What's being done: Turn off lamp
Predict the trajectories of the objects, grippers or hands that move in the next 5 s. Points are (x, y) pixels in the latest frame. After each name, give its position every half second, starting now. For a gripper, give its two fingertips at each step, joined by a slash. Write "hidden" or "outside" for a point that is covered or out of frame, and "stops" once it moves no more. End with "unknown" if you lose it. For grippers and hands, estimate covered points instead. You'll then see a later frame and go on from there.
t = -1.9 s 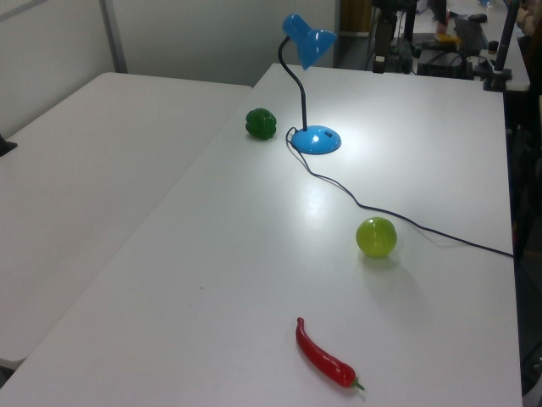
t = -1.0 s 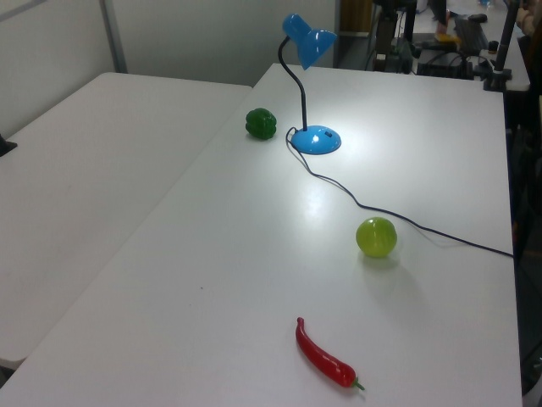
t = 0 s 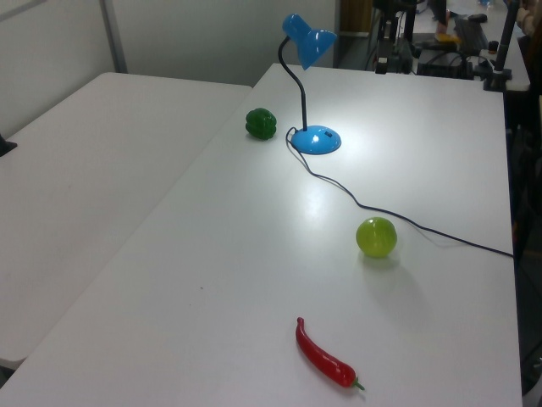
gripper: (380, 73)/(380, 73) (384, 80)/(384, 80) (394, 84)/(394, 84) (387, 103)/(387, 103) (372, 121)/(372, 121) (356, 127)/(355, 127) (348, 121)/(348, 121) (337, 124)/(337, 124) (332, 130)/(332, 130) stops

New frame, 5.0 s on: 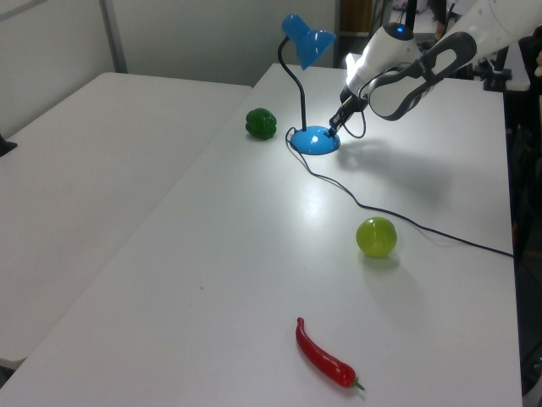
gripper: (332, 133)/(332, 133) (329, 131)/(329, 131) (328, 133)/(328, 133) (327, 134)/(327, 134) (327, 134)/(327, 134) (329, 133)/(329, 133) (332, 135)/(332, 135) (350, 140)/(349, 140) (395, 107)/(386, 118) (431, 45)/(418, 56) (413, 47)/(400, 59)

